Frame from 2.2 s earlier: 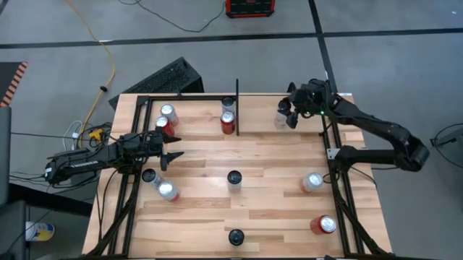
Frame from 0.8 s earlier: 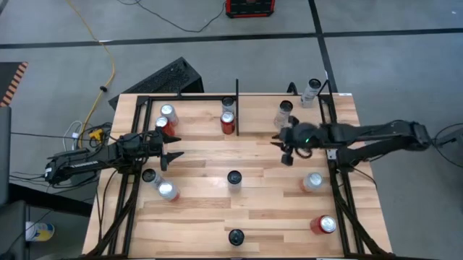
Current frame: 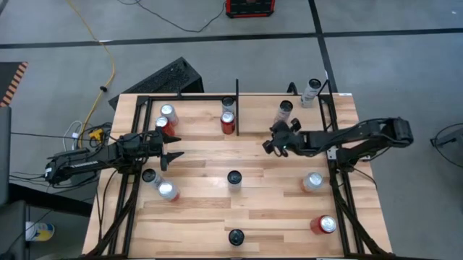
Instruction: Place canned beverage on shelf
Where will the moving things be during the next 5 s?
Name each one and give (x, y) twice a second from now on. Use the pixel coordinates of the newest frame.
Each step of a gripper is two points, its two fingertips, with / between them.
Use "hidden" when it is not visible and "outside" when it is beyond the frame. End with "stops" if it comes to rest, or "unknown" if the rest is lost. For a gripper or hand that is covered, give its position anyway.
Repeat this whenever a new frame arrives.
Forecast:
clear can with black lid: (283, 115) (284, 114) (285, 113) (287, 112) (290, 109) (293, 107) (294, 104) (294, 102) (294, 101) stops
robot's right gripper: (270, 129)/(270, 129) (272, 124)/(272, 124) (276, 122)/(276, 122) (277, 124)/(277, 124) (282, 120)/(282, 120) (287, 118)/(287, 118) (287, 116)/(287, 116) (284, 113)/(284, 113) (292, 112)/(292, 112) (295, 108)/(295, 108) (294, 105)/(294, 105)

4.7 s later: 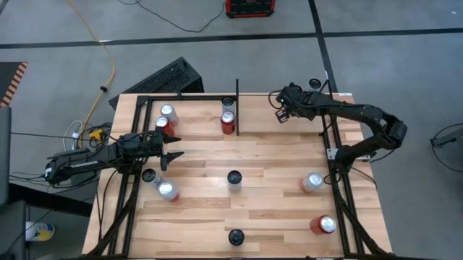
robot's right gripper: (293, 106)/(293, 106) (295, 104)/(295, 104) (296, 102)/(296, 102) (292, 105)/(292, 105) (293, 102)/(293, 102) (294, 99)/(294, 99) (293, 99)/(293, 99) (292, 100)/(292, 99) (281, 111)/(281, 111) (271, 147)/(271, 146) (269, 156)/(269, 155)

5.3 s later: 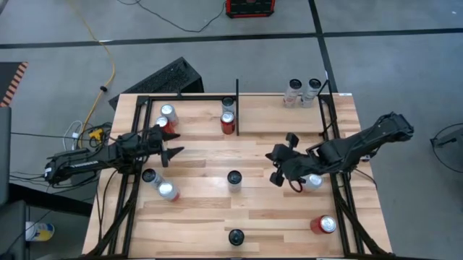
red soda can: (165, 127) (165, 127) (165, 127) (165, 127) (165, 127) (166, 127) (166, 126) (168, 138) (183, 139) (225, 126) (248, 119)
robot's left gripper: (181, 135)/(184, 146) (179, 127)/(181, 136) (161, 116)/(171, 126) (157, 113)/(168, 121) (158, 117)/(169, 124) (160, 120)/(170, 127) (159, 124)/(168, 131) (164, 127)/(171, 134) (178, 126)/(184, 134) (221, 110)/(225, 122) (257, 104)/(259, 116)
robot's right gripper: (266, 156)/(266, 155) (262, 156)/(262, 155) (259, 153)/(260, 152) (260, 157)/(261, 156) (261, 157)/(261, 156) (261, 156)/(261, 155) (261, 155)/(261, 154) (261, 154)/(261, 154) (260, 154)/(261, 153) (266, 138)/(266, 137) (283, 124)/(283, 123)

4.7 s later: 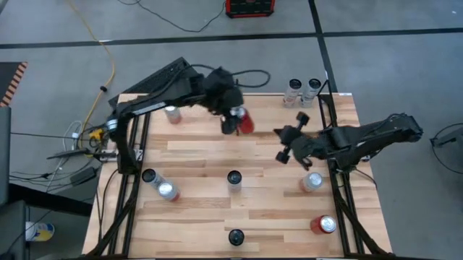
red soda can: (242, 121) (252, 118) stops
robot's left gripper: (242, 106)/(244, 118) (256, 104)/(259, 115) (257, 104)/(260, 115) (257, 103)/(260, 116) (255, 97)/(259, 111) (238, 92)/(242, 107) (197, 109)/(203, 125) (176, 120)/(179, 134) (181, 135)/(183, 149) stops
robot's right gripper: (275, 129)/(275, 129) (285, 121)/(286, 121) (286, 120)/(286, 120) (286, 120)/(287, 120) (286, 120)/(287, 120) (286, 120)/(287, 120) (281, 118)/(281, 117) (269, 108)/(269, 107) (255, 114)/(255, 114) (253, 105)/(255, 104) (250, 108)/(257, 99)

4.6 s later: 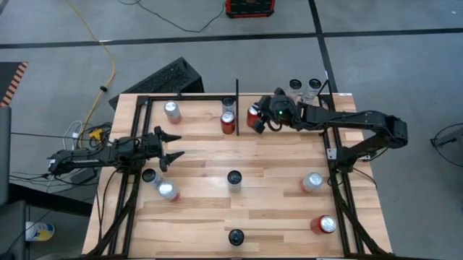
red soda can: (254, 116) (254, 116) (254, 116) (254, 116) (254, 116) hidden hidden hidden hidden (273, 108) (273, 108)
robot's right gripper: (252, 107)/(254, 104) (250, 108)/(259, 98) (249, 106)/(261, 98) (248, 106)/(259, 98) (248, 108)/(260, 101) (248, 108)/(260, 101) (246, 110)/(258, 104) (252, 109)/(264, 102) (260, 104)/(272, 97) (264, 99)/(276, 91) (264, 96)/(276, 88)

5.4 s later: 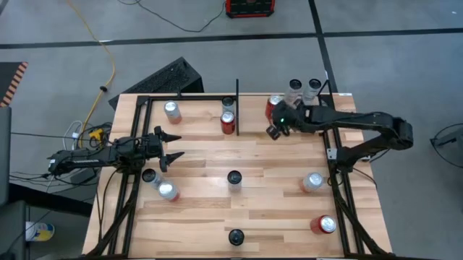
red soda can: (273, 108) (273, 108) (273, 107) (273, 105) (273, 103) (273, 101) (273, 99) (273, 98) stops
robot's right gripper: (274, 119)/(278, 115) (277, 117)/(277, 117) (275, 115)/(275, 115) (275, 110)/(275, 110) (276, 108)/(276, 107) (275, 105)/(275, 105) (275, 102)/(275, 102) (276, 100)/(276, 100) (274, 101)/(274, 101) (273, 101)/(273, 101) (264, 116)/(264, 115)

